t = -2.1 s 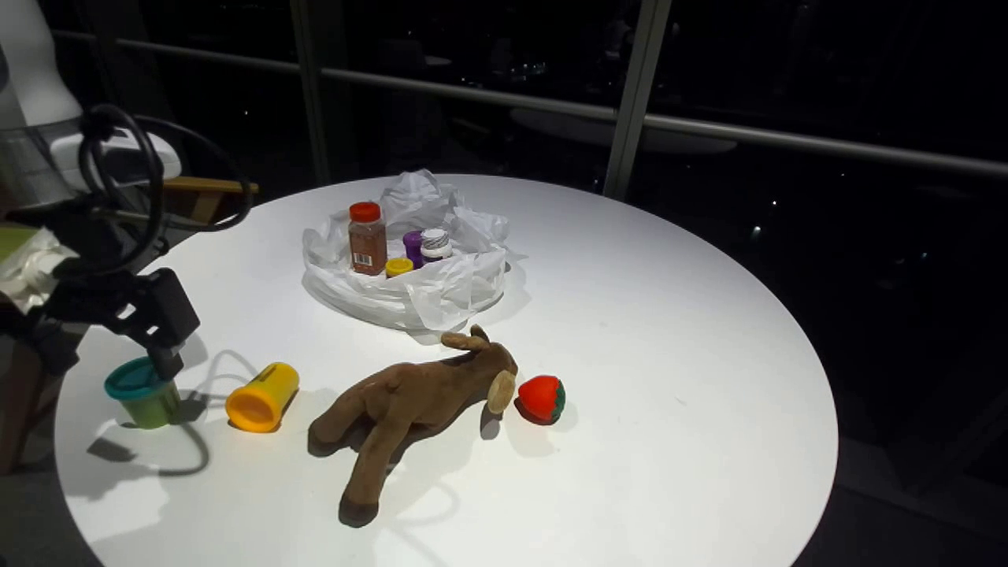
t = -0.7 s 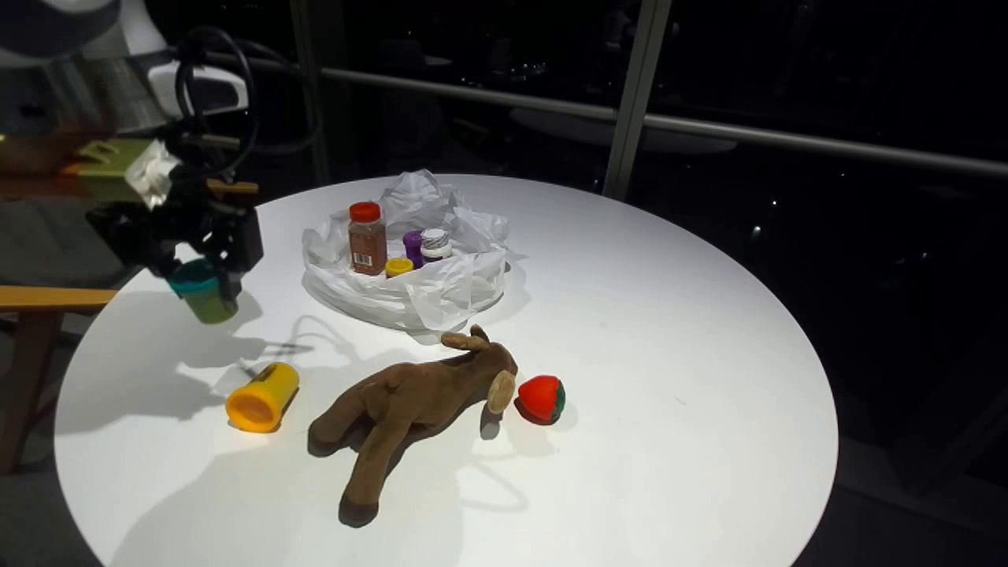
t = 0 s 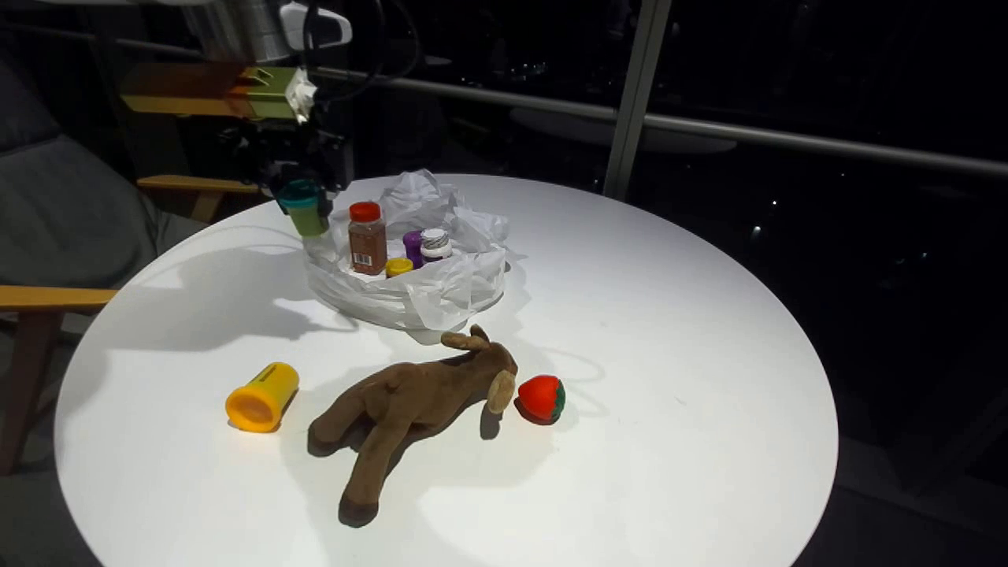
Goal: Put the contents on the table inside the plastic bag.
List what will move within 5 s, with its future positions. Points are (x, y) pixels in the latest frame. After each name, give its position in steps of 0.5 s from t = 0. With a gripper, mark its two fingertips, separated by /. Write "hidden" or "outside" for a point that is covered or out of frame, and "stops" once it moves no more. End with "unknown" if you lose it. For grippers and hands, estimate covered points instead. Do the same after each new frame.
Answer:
green tub with teal lid: (304, 208) (322, 239) (338, 252) (352, 258) (358, 265) stops
gripper: (325, 214)/(294, 213) (344, 249)/(316, 247) (357, 262)/(331, 261) (371, 259)/(345, 259) (377, 255)/(339, 257) (387, 221)/(332, 220) (387, 225)/(332, 218) (372, 206)/(309, 181) (344, 257)/(256, 224) (333, 268)/(242, 233) (325, 288)/(236, 261)

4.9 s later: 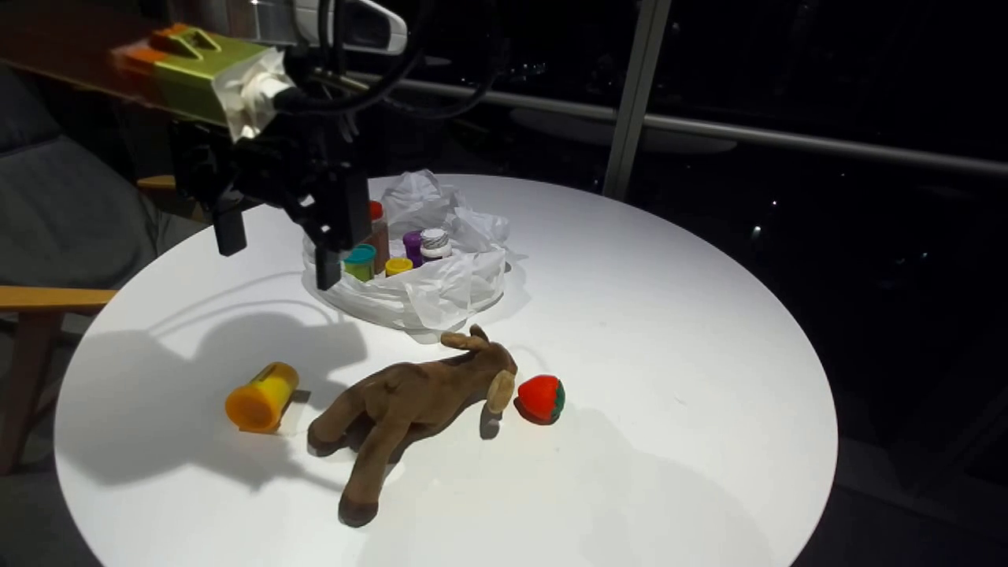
yellow tub with orange lid: (263, 398) (263, 398) (263, 398) (263, 398) (267, 357) (322, 243) (391, 250) (395, 270) (378, 282) (381, 276) (398, 272)
gripper: (329, 282)/(239, 253) (286, 340)/(201, 327) (302, 375)/(219, 367) (295, 409)/(238, 402) (287, 382)/(250, 375) (341, 251)/(311, 243) (407, 262)/(383, 253) (412, 285)/(389, 275) (392, 314)/(366, 304) (397, 295)/(374, 283) (424, 285)/(396, 271)

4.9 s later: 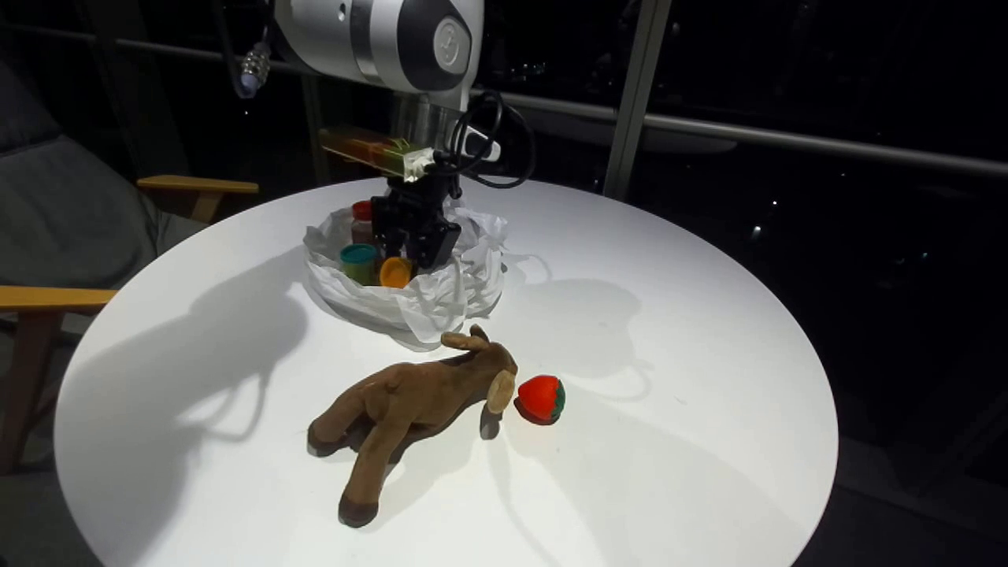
red toy strawberry: (542, 398) (542, 398) (542, 398) (542, 398) (542, 398) (540, 398) (539, 397) (539, 397) (549, 373) (539, 291) (438, 227)
gripper: (416, 291)/(394, 280) (437, 254)/(393, 232) (424, 247)/(376, 222) (465, 311)/(411, 280) (543, 392)/(494, 331) (556, 381)/(525, 313) (566, 402)/(539, 338) (561, 428)/(537, 368) (554, 418)/(543, 387) (561, 309)/(546, 285) (448, 240)/(433, 224)

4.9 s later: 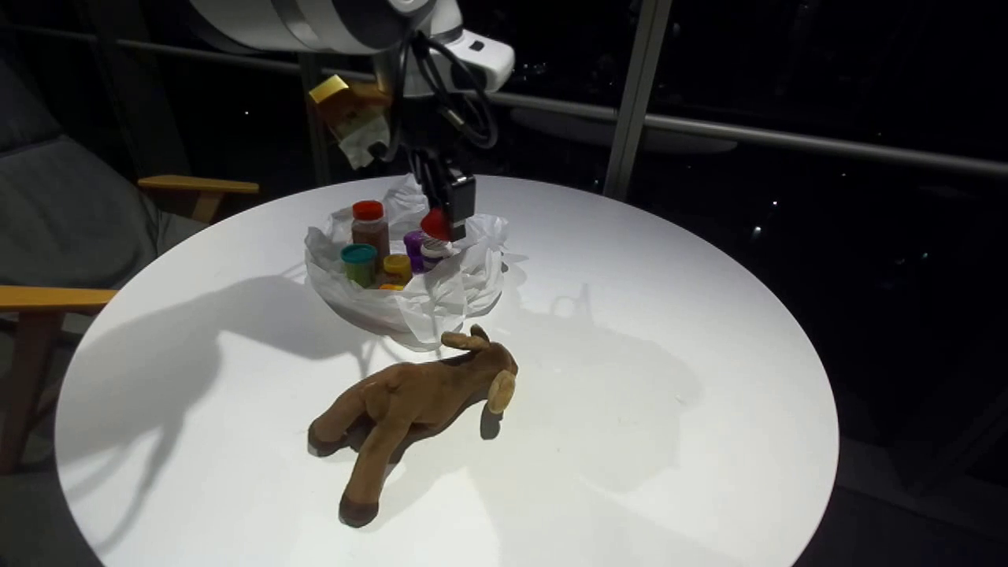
red toy strawberry: (439, 225) (432, 237) (440, 244) (450, 251) (450, 253) (450, 255) hidden hidden hidden hidden (450, 255)
brown plush animal: (413, 406) (413, 406) (413, 406) (413, 406) (413, 406) (413, 406) (413, 406) (413, 406) (421, 412) (453, 355) (415, 188)
gripper: (458, 237)/(443, 221) (444, 248)/(430, 234) (458, 246)/(442, 231) (464, 258)/(435, 237) (464, 266)/(424, 239) (434, 221)/(388, 199) (437, 285)/(386, 257) (459, 380)/(407, 342) (440, 427)/(401, 397) (455, 371)/(448, 366) (416, 182)/(409, 180)

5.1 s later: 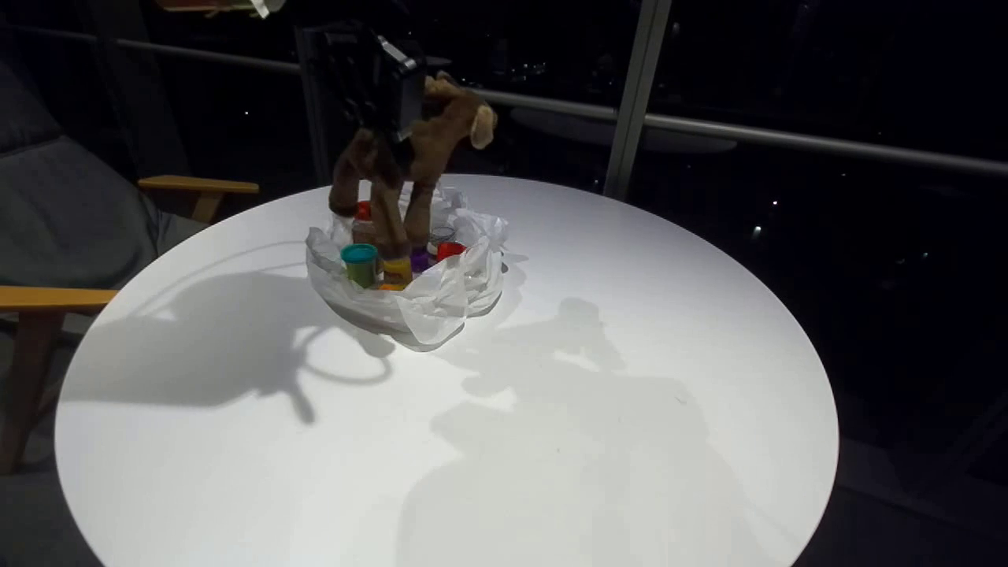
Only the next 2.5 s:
brown plush animal: (408, 162) (377, 158) (382, 180) (389, 204) (396, 220) (404, 227)
gripper: (406, 163)/(399, 162) (374, 155)/(367, 153) (354, 194)/(348, 192) (386, 204)/(381, 202) (409, 221)/(379, 212) (429, 197)/(370, 182)

